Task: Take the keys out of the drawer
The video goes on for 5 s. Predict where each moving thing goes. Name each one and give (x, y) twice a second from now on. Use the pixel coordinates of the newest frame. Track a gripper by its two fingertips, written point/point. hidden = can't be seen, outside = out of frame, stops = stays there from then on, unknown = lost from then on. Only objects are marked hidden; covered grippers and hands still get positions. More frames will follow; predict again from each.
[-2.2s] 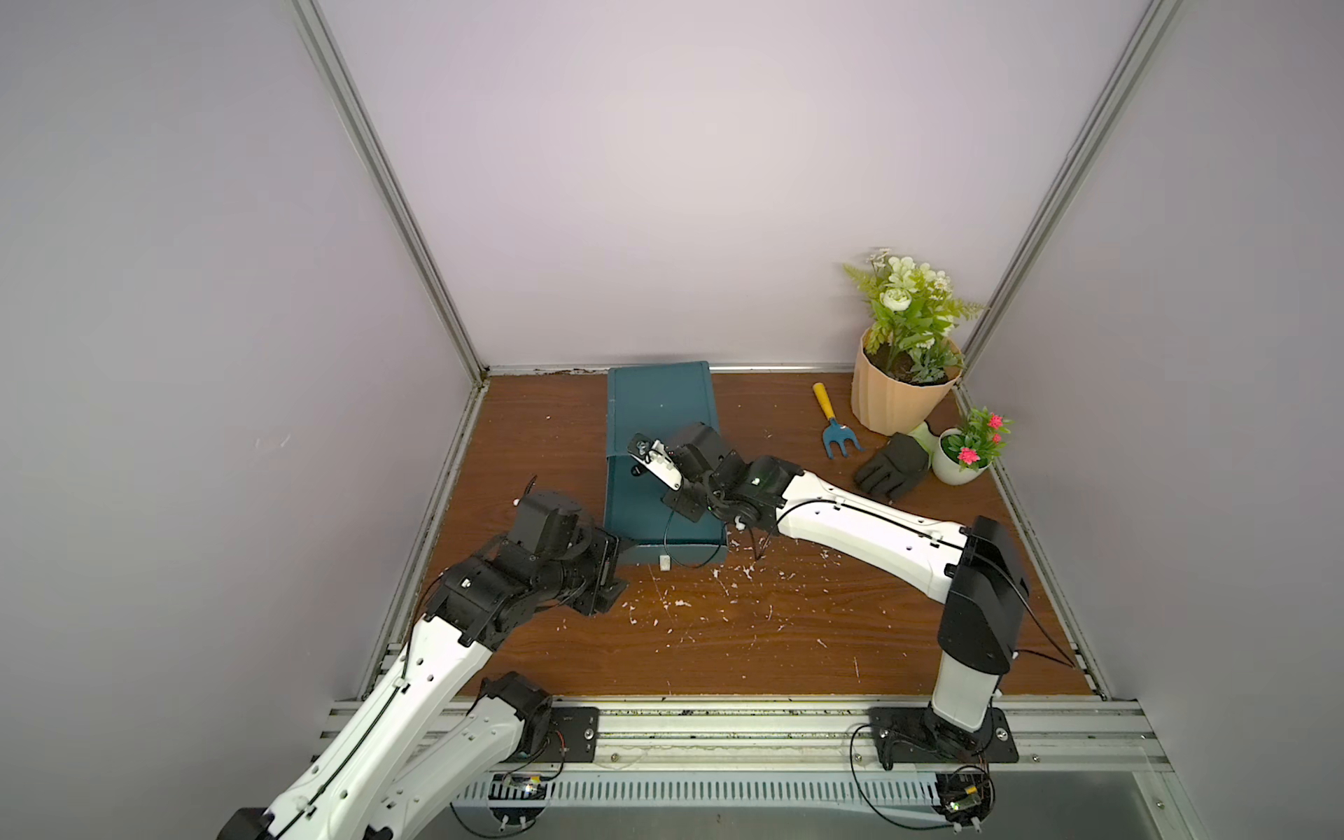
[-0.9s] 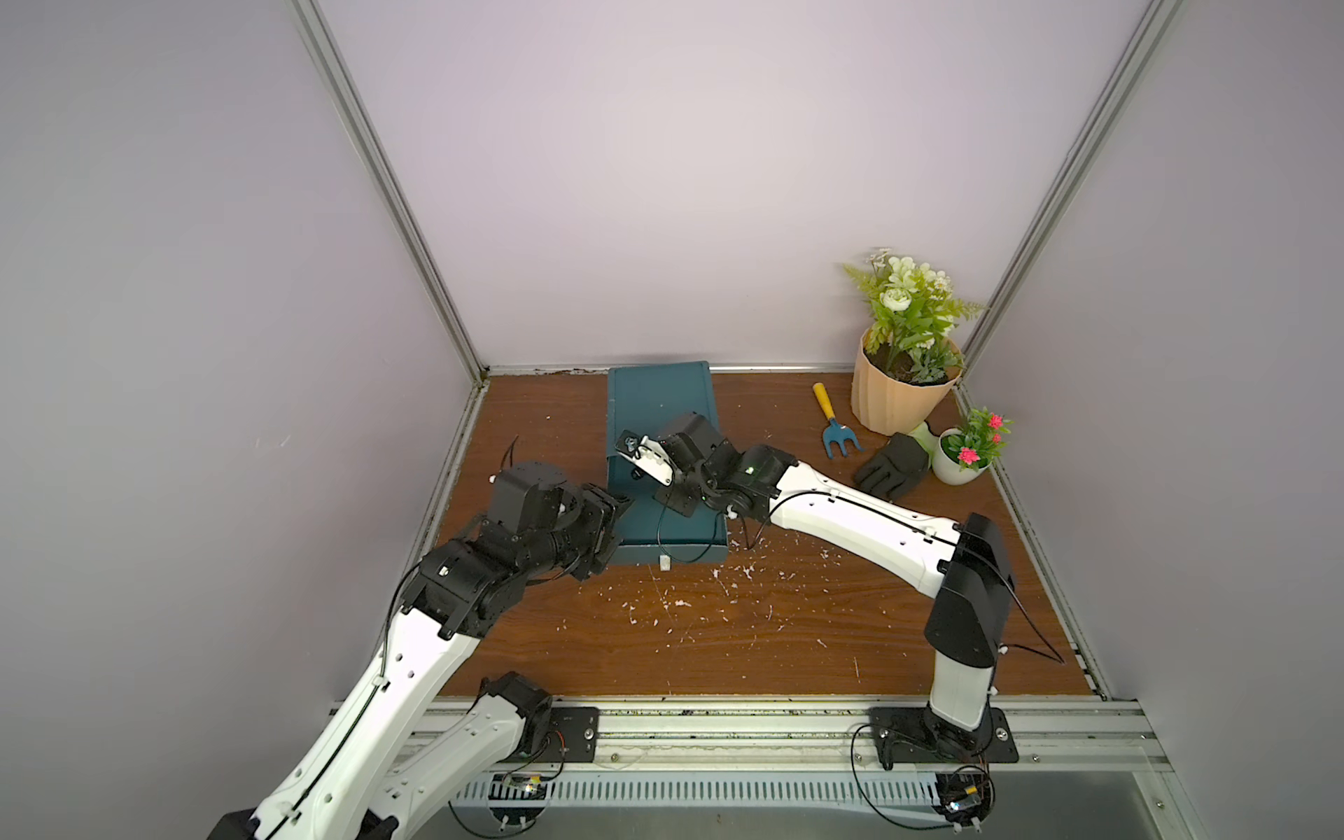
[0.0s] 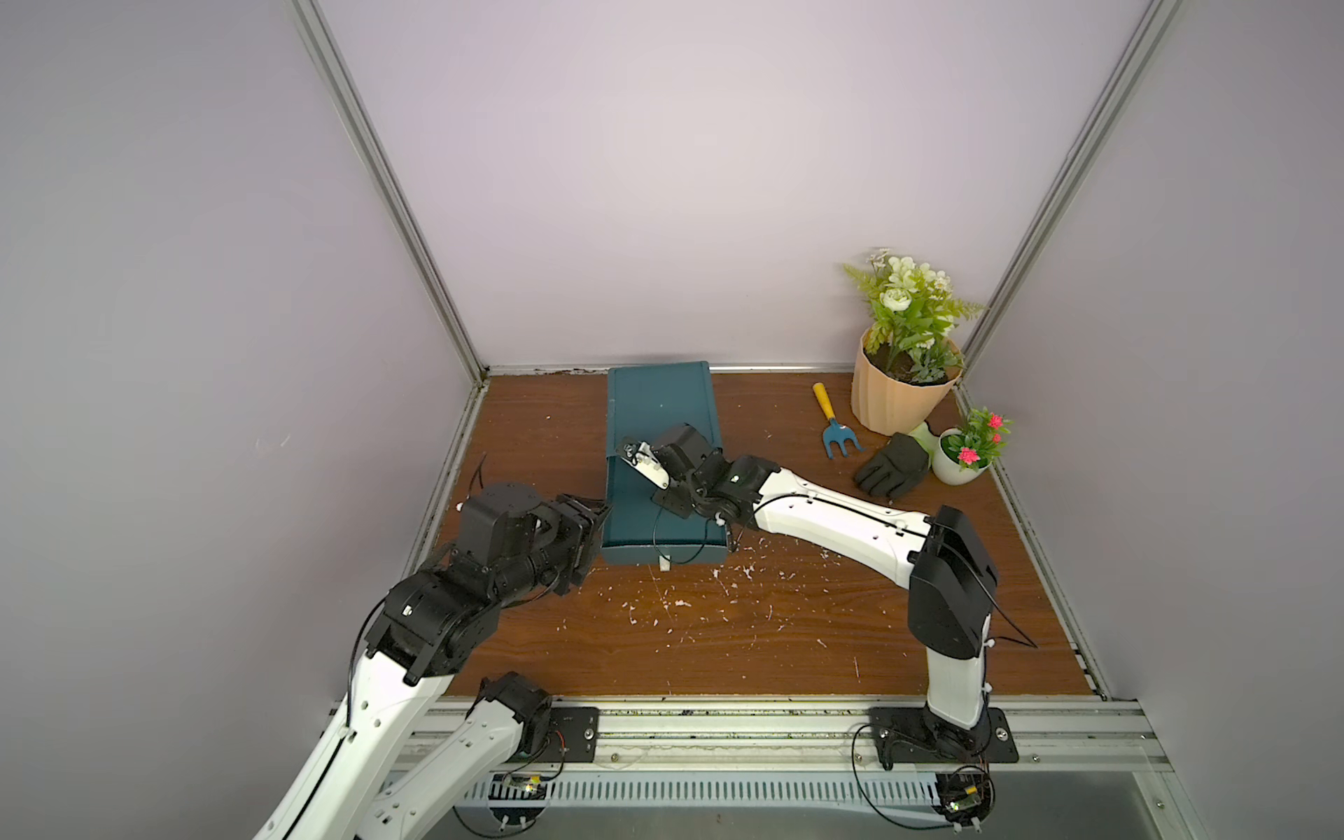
black-headed key: hidden hidden (659, 500) (659, 500) (658, 499) (656, 497) (657, 494) (655, 486) (654, 480) (663, 466) (695, 428)
robot's left gripper: (600, 536)/(609, 502) (600, 536)/(609, 502) (597, 529)/(607, 496) (592, 525)/(610, 496) (578, 535)/(598, 505) (578, 534)/(600, 505) (579, 530)/(601, 502) (578, 524)/(599, 496) (569, 510)/(594, 485) (563, 480)/(594, 463) (575, 448)/(608, 438)
robot's right gripper: (664, 470)/(665, 469) (656, 488)/(657, 487) (652, 471)/(658, 458) (669, 482)/(672, 468) (669, 486)/(672, 472) (670, 483)/(671, 475) (669, 479)/(669, 478) (663, 475)/(663, 474) (664, 456)/(664, 455) (658, 450)/(659, 449) (705, 400)/(705, 399)

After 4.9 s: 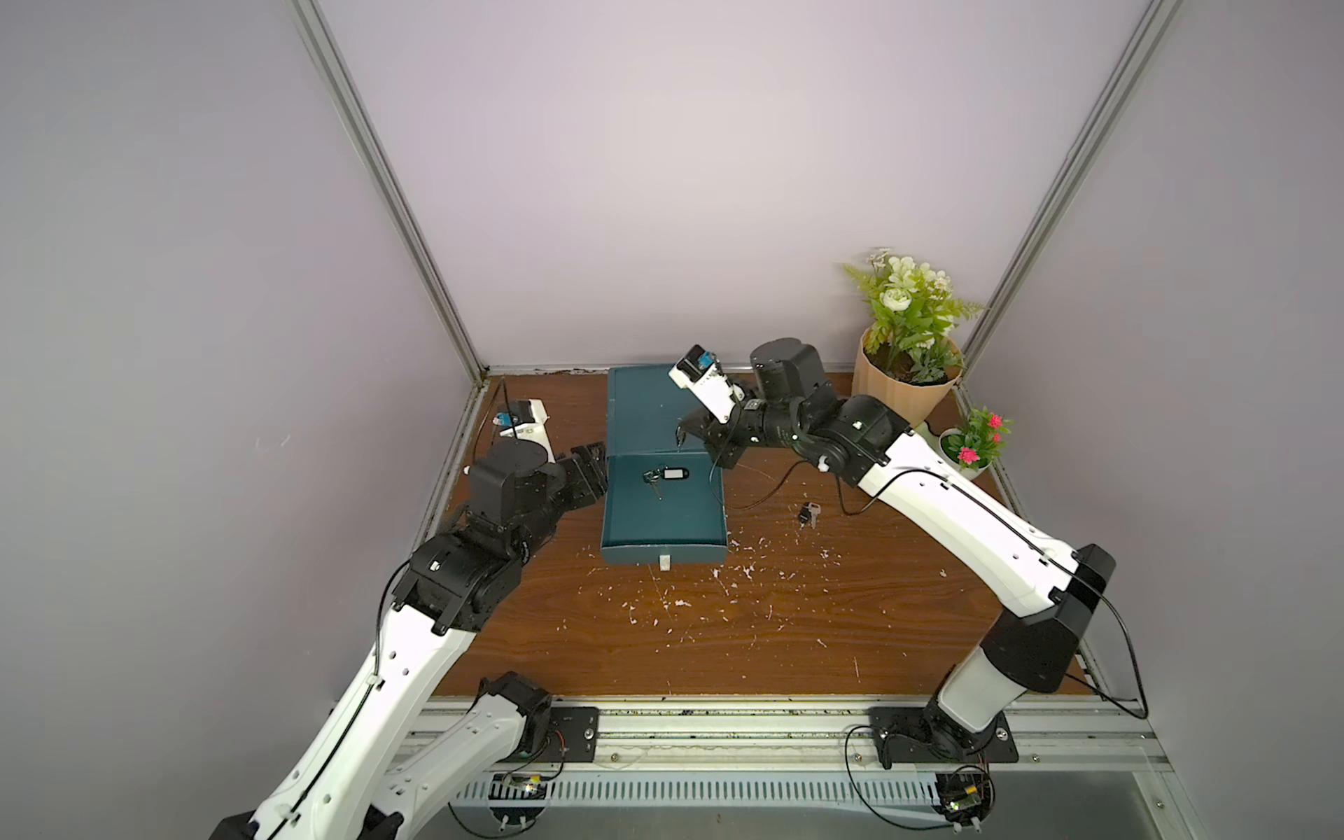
black-headed key: (680, 435) (735, 408) (787, 454) (799, 502) (795, 509) (794, 508) (794, 508) hidden hidden hidden hidden
robot's left gripper: (567, 454)/(601, 443) (599, 435)/(631, 428) (656, 409)/(686, 406) (677, 411)/(705, 407) (675, 414)/(704, 411) (655, 420)/(687, 416) (602, 436)/(637, 426) (574, 469)/(607, 451) (563, 484)/(599, 466) (548, 510)/(587, 493) (542, 526)/(581, 507)
robot's right gripper: (685, 418)/(686, 417) (748, 379)/(748, 379) (800, 437)/(800, 437) (806, 497)/(807, 497) (801, 500)/(812, 497) (801, 442)/(814, 439) (736, 412)/(741, 407) (660, 492)/(664, 477) (659, 486)/(661, 469) stops

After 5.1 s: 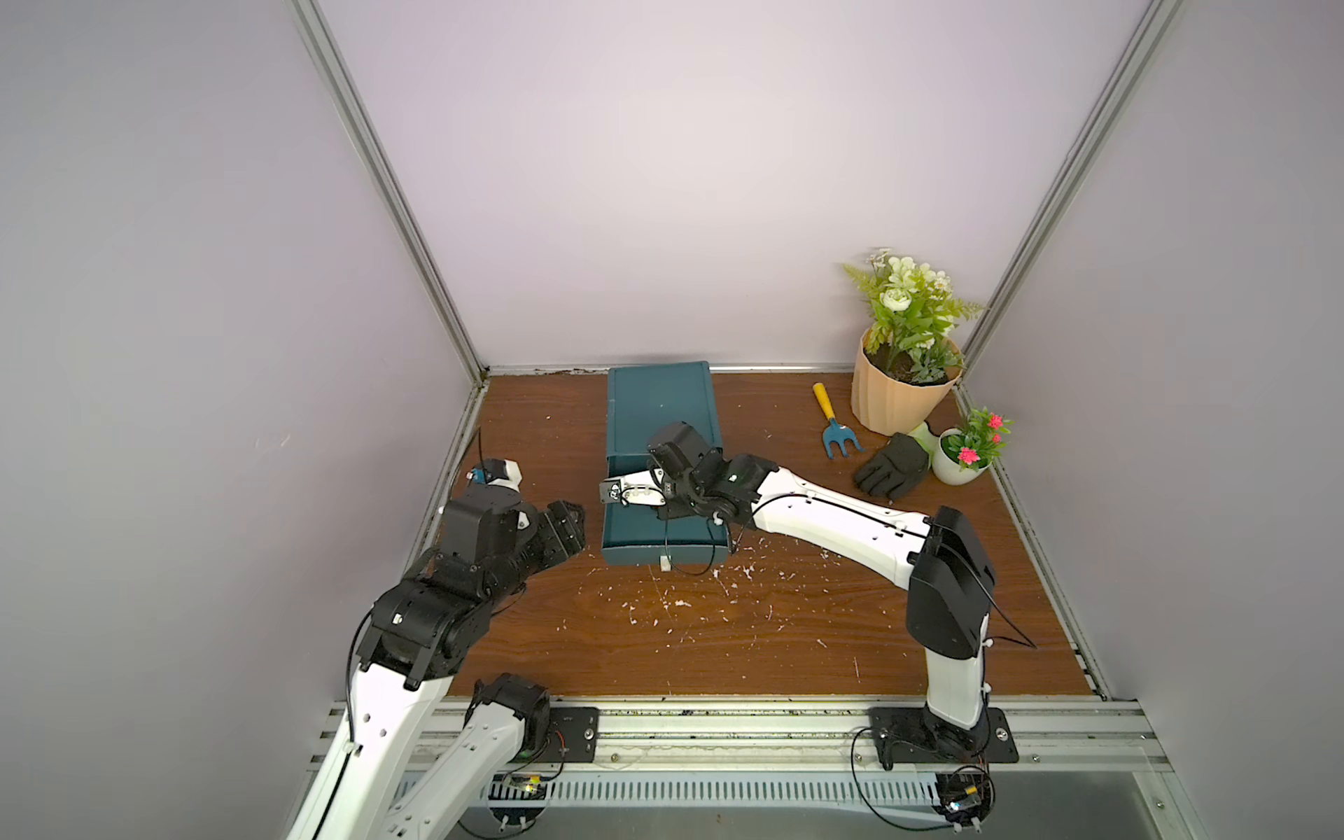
robot's left gripper: (542, 527)/(581, 507) (550, 531)/(588, 512) (551, 531)/(589, 514) (548, 535)/(587, 520) (550, 533)/(591, 519) (545, 539)/(586, 525) (545, 547)/(586, 533) stops
robot's right gripper: (653, 483)/(652, 465) (654, 485)/(654, 475) (646, 477)/(646, 471) (647, 501)/(646, 496) (641, 501)/(641, 487) (650, 499)/(651, 478) (650, 488)/(651, 473) (650, 492)/(650, 487) (647, 487)/(647, 487) (646, 487)/(646, 486) (651, 482)/(652, 474)

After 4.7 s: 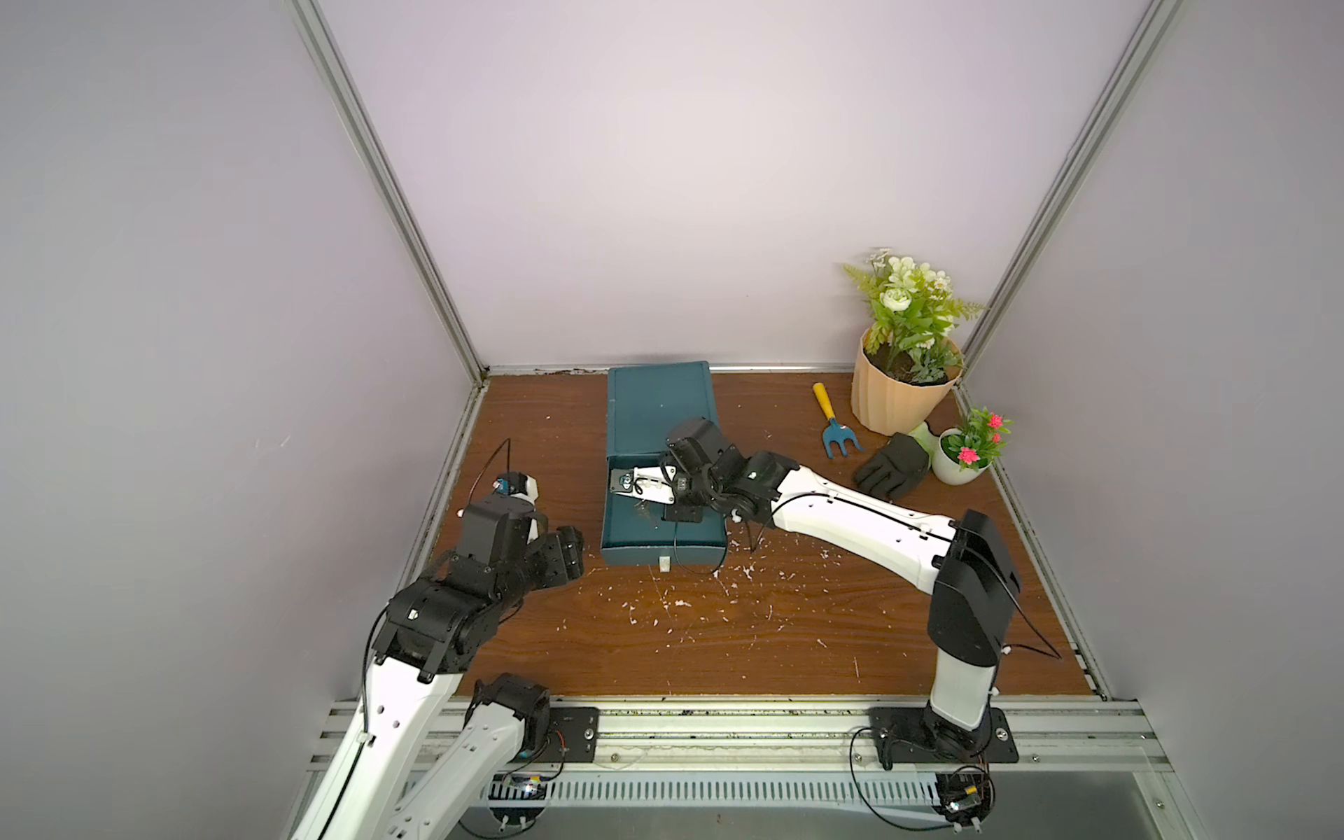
robot's left gripper: (537, 545)/(580, 535) (534, 543)/(577, 532) (533, 543)/(576, 531) (533, 543)/(576, 531) (535, 539)/(579, 528) (535, 536)/(579, 526) (534, 537)/(577, 526) (534, 537)/(577, 526) (534, 536)/(577, 525) (551, 511)/(590, 503) (604, 469)/(636, 463)
robot's right gripper: (652, 484)/(652, 483) (653, 498)/(654, 477) (648, 501)/(646, 480) (647, 501)/(643, 482) (647, 497)/(644, 487) (643, 500)/(641, 492) (636, 495)/(636, 494) (639, 482)/(639, 481) (644, 462)/(644, 461) (667, 450)/(667, 449) (773, 433)/(773, 432)

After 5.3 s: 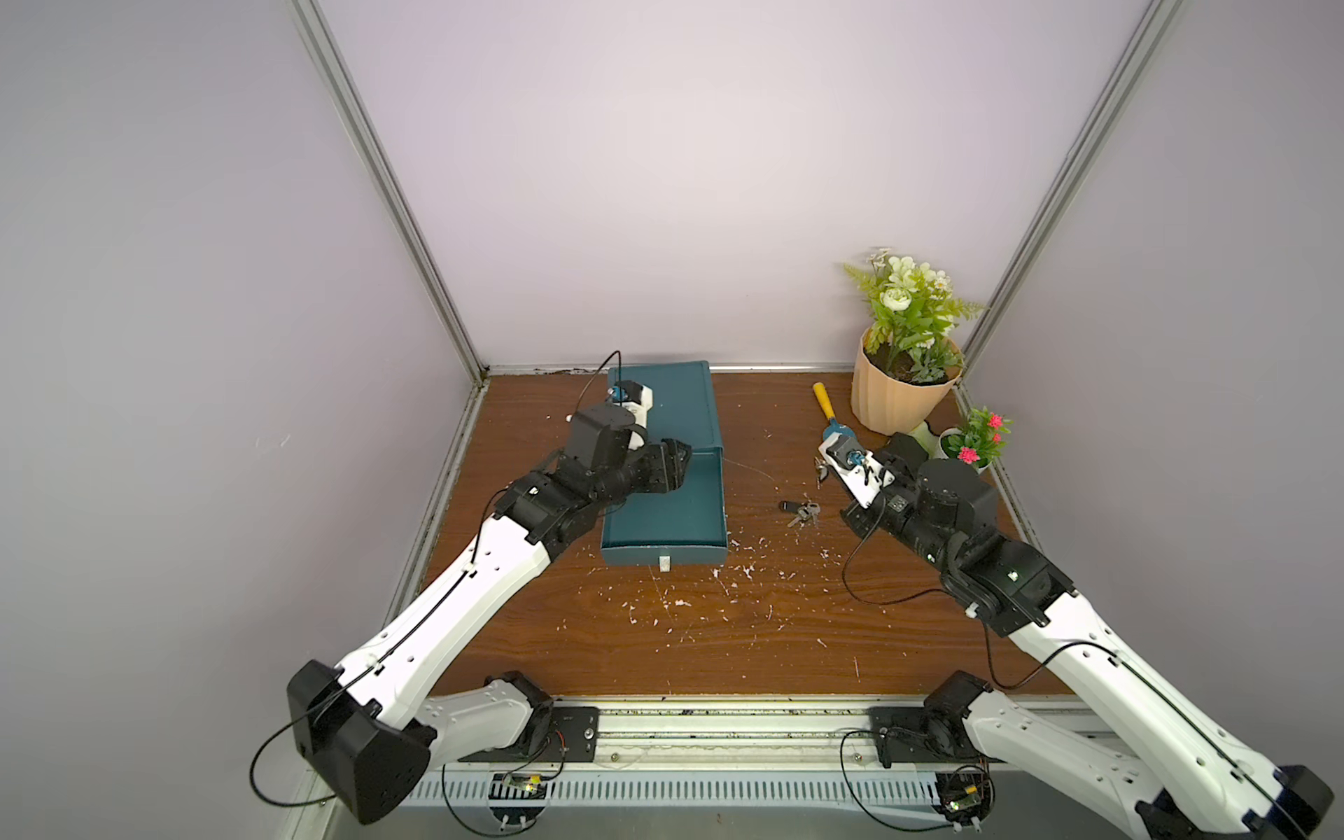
key with black and white tag: (823, 470) (821, 490) (819, 510) stops
teal drawer with white tab: (664, 508) (664, 508) (664, 508) (665, 507) (667, 506) (670, 496) (668, 462) (666, 447) (665, 441) stops
robot's left gripper: (660, 450)/(692, 449) (698, 461)/(730, 462) (670, 491)/(701, 492) (638, 541)/(661, 547) (640, 554)/(659, 561) (654, 546)/(672, 552) (657, 516)/(678, 518) (658, 503)/(679, 498) (656, 486)/(672, 473) (654, 489)/(663, 469) (658, 487)/(662, 466)
robot's right gripper: (830, 464)/(831, 463) (844, 504)/(845, 503) (825, 486)/(837, 482) (795, 373)/(812, 371) (687, 377)/(704, 375) (690, 382)/(706, 381) (702, 369)/(719, 368) (714, 361)/(733, 360) (702, 384)/(719, 383) (698, 389)/(714, 389) (697, 394)/(712, 393)

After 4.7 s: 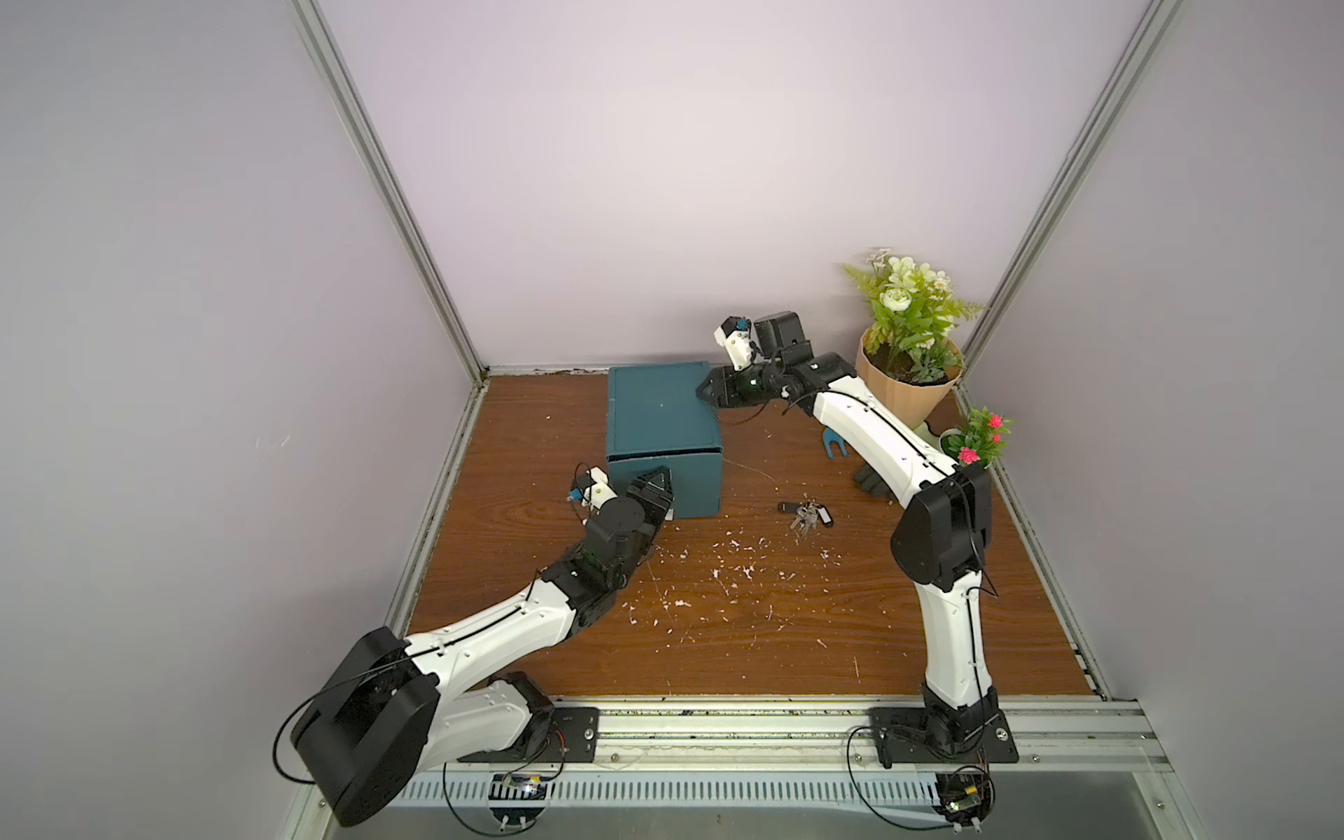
robot's left gripper: (657, 488)/(663, 467) (658, 488)/(660, 463) (661, 484)/(658, 460) (652, 502)/(649, 481) (665, 507)/(663, 492) (667, 503)/(665, 493) (669, 504)/(668, 498) (671, 503)/(668, 493) (670, 496)/(670, 495) (675, 514)/(675, 514) (687, 545)/(687, 545)

